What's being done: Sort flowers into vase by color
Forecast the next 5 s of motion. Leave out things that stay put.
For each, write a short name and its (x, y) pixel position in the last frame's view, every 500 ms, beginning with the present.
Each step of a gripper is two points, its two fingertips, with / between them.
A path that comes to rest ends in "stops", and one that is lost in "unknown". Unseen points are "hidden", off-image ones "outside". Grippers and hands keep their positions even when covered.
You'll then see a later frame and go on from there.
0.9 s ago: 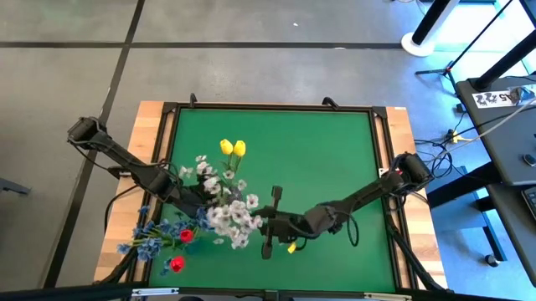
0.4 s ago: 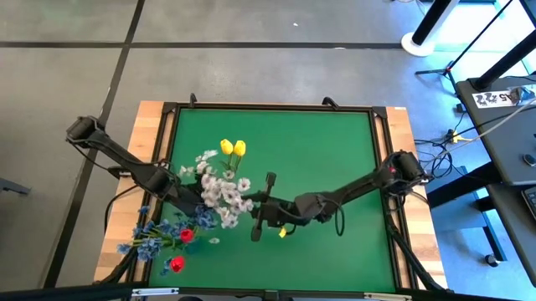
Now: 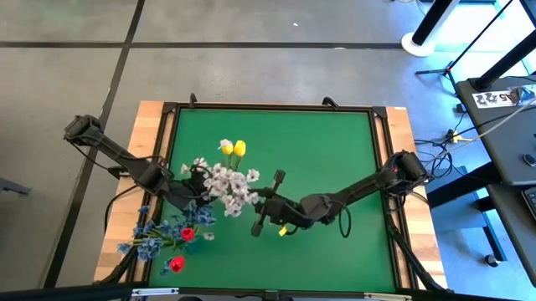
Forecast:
large white blossom sprig: (229, 186) (253, 165) (251, 159) (247, 160) (239, 166) (230, 174) (228, 177) stops
yellow tulips: (233, 159) (233, 159) (230, 160) (229, 159) (227, 159) (225, 158) (212, 157) stops
robot's left gripper: (221, 186)/(222, 197) (221, 187)/(223, 198) (223, 188)/(224, 199) (226, 188)/(227, 199) (228, 185)/(230, 195) (230, 186)/(232, 196) (223, 184)/(224, 195) (183, 179)/(185, 189) (173, 159)/(177, 168) (190, 134)/(191, 144) (194, 148)/(194, 150)
robot's right gripper: (238, 190)/(238, 189) (252, 173)/(252, 173) (248, 173)/(248, 172) (246, 172)/(246, 171) (239, 176)/(239, 176) (236, 182)/(236, 182) (238, 187)/(240, 178) (248, 189)/(252, 168) (261, 186)/(265, 169) (266, 181)/(268, 163) (291, 162)/(294, 146)

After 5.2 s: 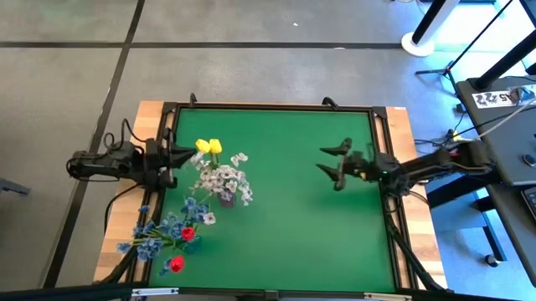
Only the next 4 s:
large white blossom sprig: (228, 180) (237, 182) (243, 183) stops
small white blossom sprig: (207, 174) (214, 184) (217, 191) stops
yellow tulips: (212, 156) (214, 164) (216, 168) stops
purple vase: (227, 197) (233, 202) stops
robot's left gripper: (197, 151)/(197, 152) (206, 165)/(206, 165) (210, 164)/(210, 164) stops
robot's right gripper: (314, 163)/(317, 149) (325, 154)/(330, 140) (331, 154)/(335, 141) (337, 167)/(337, 161) stops

